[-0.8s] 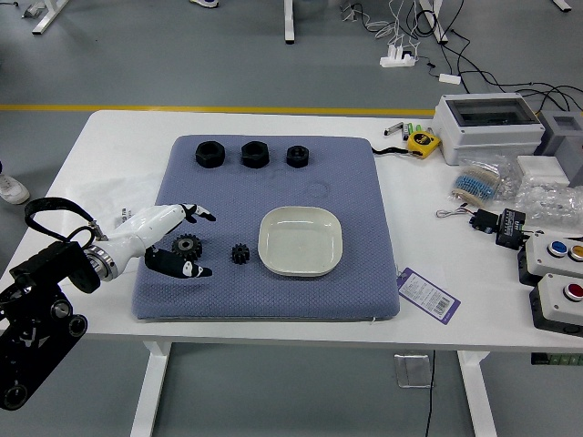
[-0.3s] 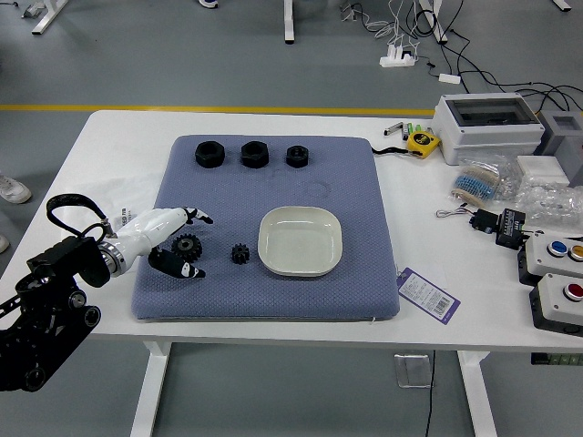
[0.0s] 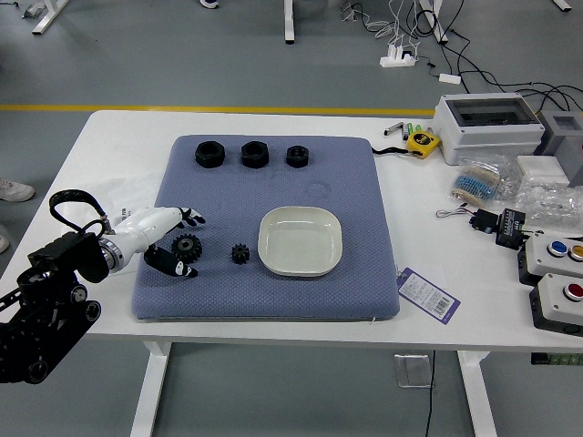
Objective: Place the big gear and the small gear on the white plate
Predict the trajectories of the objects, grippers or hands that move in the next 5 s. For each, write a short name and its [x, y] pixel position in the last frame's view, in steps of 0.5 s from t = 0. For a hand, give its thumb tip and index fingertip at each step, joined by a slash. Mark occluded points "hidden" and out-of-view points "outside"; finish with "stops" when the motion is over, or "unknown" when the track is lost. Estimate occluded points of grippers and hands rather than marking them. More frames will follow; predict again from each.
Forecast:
big black gear: [187, 248] [186, 246] [187, 242] [227, 222] [273, 224] [292, 239] [292, 247] stops
white and black robot hand: [197, 274]/[204, 221] [183, 265]/[193, 231] [183, 260]/[194, 229] [224, 242]/[236, 208] [269, 241]/[281, 207] [305, 237]/[310, 191] [280, 237]/[281, 185] [247, 258]/[256, 208] [240, 274]/[253, 233] [241, 270]/[251, 243] [237, 263]/[247, 241]

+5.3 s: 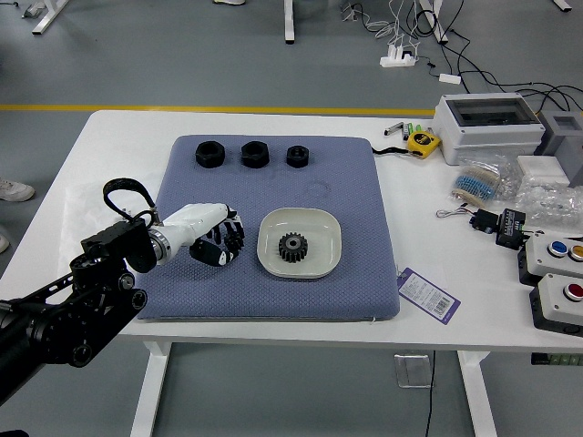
small black gear: [234, 241] [275, 213] [322, 217] [312, 221] [312, 239] stops
white and black robot hand: [233, 257]/[242, 235] [272, 230]/[285, 207] [322, 233]/[333, 211] [309, 223]/[320, 192] [305, 220]/[306, 169] [257, 186]/[239, 143] [193, 182]/[179, 168] [161, 172]/[158, 165] [160, 173]/[158, 165] [168, 178]/[161, 170] [166, 177]/[159, 170]

